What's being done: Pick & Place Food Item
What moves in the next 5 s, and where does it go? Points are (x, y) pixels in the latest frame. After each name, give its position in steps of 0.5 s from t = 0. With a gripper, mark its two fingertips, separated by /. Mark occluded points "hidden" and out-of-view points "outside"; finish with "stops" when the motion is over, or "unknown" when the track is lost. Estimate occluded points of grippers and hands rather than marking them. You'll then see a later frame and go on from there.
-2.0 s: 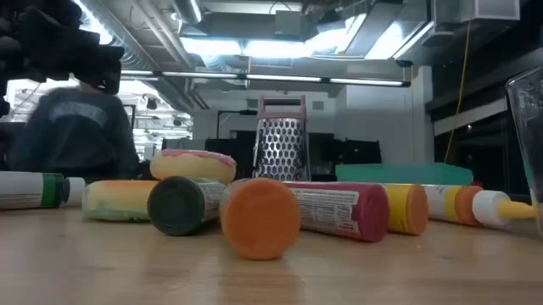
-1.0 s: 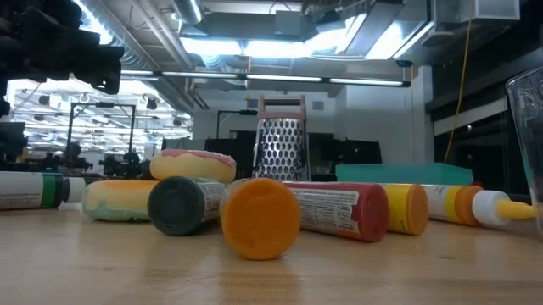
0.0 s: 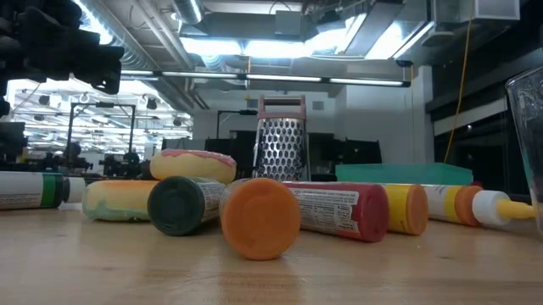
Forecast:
robot's left gripper: (120, 52)/(101, 42) (130, 49)/(115, 42) (140, 27)/(131, 20) (146, 30)/(141, 22) (148, 36)/(145, 29) (149, 43)/(146, 37) (149, 44)/(146, 37) (150, 50)/(147, 44) (151, 60)/(148, 54) (155, 56)/(152, 49) (192, 57)/(189, 52)
robot's right gripper: outside outside outside outside outside outside (474, 22)/(458, 36) (463, 30)/(451, 43) outside (416, 21)/(416, 32) (316, 34)/(321, 39)

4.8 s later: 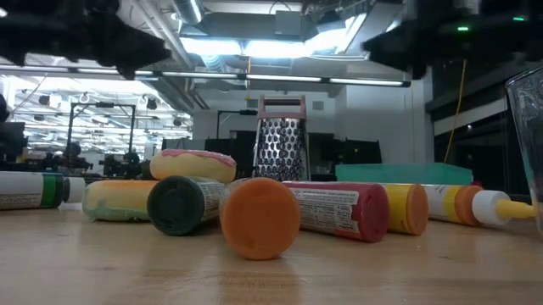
robot's left gripper: (172, 53)/(168, 46) (216, 76)/(213, 76) (221, 109)/(218, 111) (216, 91)/(204, 86) (229, 141)/(217, 140) (221, 158)/(208, 157) (223, 153)/(209, 153) (219, 156)/(204, 154) (224, 157)/(204, 157) (218, 170)/(201, 170) (216, 170)/(212, 170)
robot's right gripper: (361, 37)/(364, 45) (289, 16)/(298, 19) (296, 30)/(306, 30) (293, 27)/(302, 28) (290, 21)/(299, 24) stops

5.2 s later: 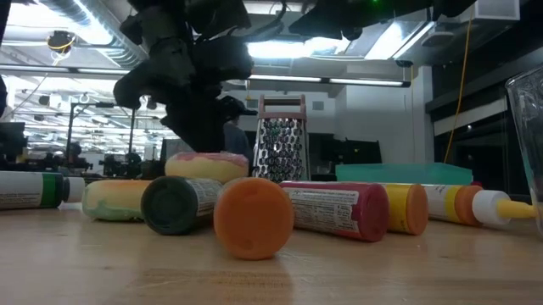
pink frosted donut: (206, 169) (259, 91) (228, 113) (205, 148) (200, 157) hidden hidden hidden hidden hidden hidden
robot's left gripper: (224, 166)/(223, 166) (263, 86)/(263, 86) (230, 110)/(230, 110) (208, 145)/(208, 145) (201, 155)/(201, 155) (202, 185)/(202, 185) (212, 164)/(211, 163) (223, 121)/(212, 121) (158, 116)/(130, 107) (136, 189)/(98, 191) (137, 220)/(113, 225)
robot's right gripper: (289, 20)/(297, 23) (289, 20)/(297, 23) (288, 15)/(296, 18) (288, 16)/(296, 18) (288, 14)/(296, 17) (288, 12)/(296, 15) (288, 12)/(296, 15) (288, 12)/(296, 15) (288, 12)/(296, 15) (287, 9)/(295, 13) (287, 8)/(294, 11)

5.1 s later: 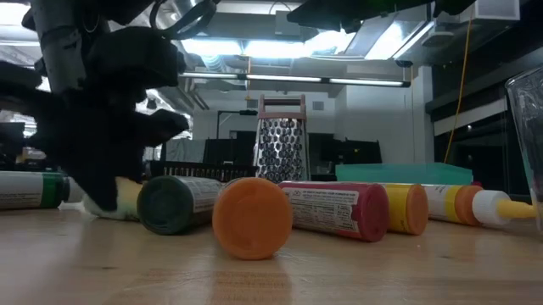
green frosted donut: (123, 199) (180, 83) (216, 127) (213, 147) (211, 159) (211, 168) stops
robot's left gripper: (131, 212)/(118, 215) (179, 81)/(178, 81) (221, 125)/(220, 125) (210, 159)/(210, 159) (219, 157)/(218, 157) (216, 173)/(213, 174) (226, 142)/(217, 145) (204, 110)/(187, 102) (205, 168)/(185, 170) (203, 198)/(185, 203) (196, 199)/(193, 200)

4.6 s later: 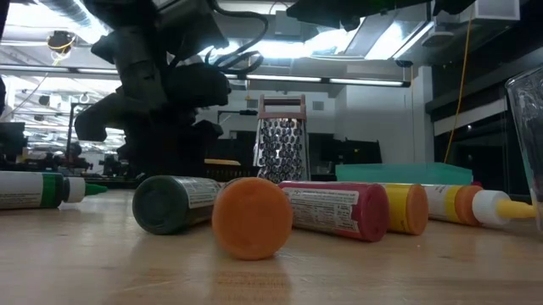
plain tan donut: hidden hidden (227, 105) (225, 121) (221, 141) (219, 152) stops
robot's left gripper: (203, 198)/(186, 203) (201, 192)/(201, 192) (236, 97)/(236, 97) (217, 132)/(217, 132) (219, 155)/(218, 155) (218, 153)/(213, 152) (222, 135)/(216, 134) (240, 40)/(235, 31) outside outside outside
robot's right gripper: (286, 2)/(293, 7) (286, 2)/(293, 7) (286, 2)/(293, 7) (285, 1)/(293, 5) (285, 0)/(292, 5) (285, 1)/(292, 6) (285, 1)/(292, 6) (287, 8)/(295, 13) (265, 49)/(276, 48) (260, 76)/(278, 79) (266, 164)/(287, 162)

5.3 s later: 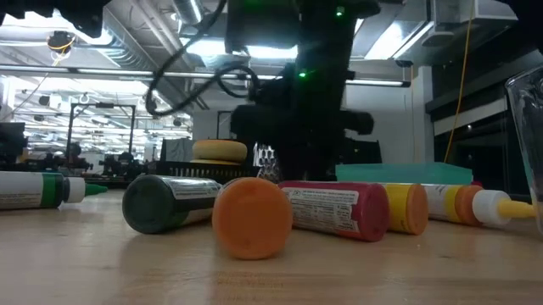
red snack packet: hidden hidden hidden (305, 186) (287, 139) (299, 99) (325, 92) (353, 92) (376, 102) (402, 119) (428, 136)
robot's right gripper: (291, 188)/(312, 181) (295, 205)/(323, 196) (306, 210)/(312, 208) (311, 192)/(311, 192) (281, 88)/(281, 88) (291, 29)/(291, 30) (336, 19)/(336, 19) (372, 34)/(372, 34) (373, 47)/(373, 47) (411, 85)/(411, 85) (440, 91)/(440, 91)

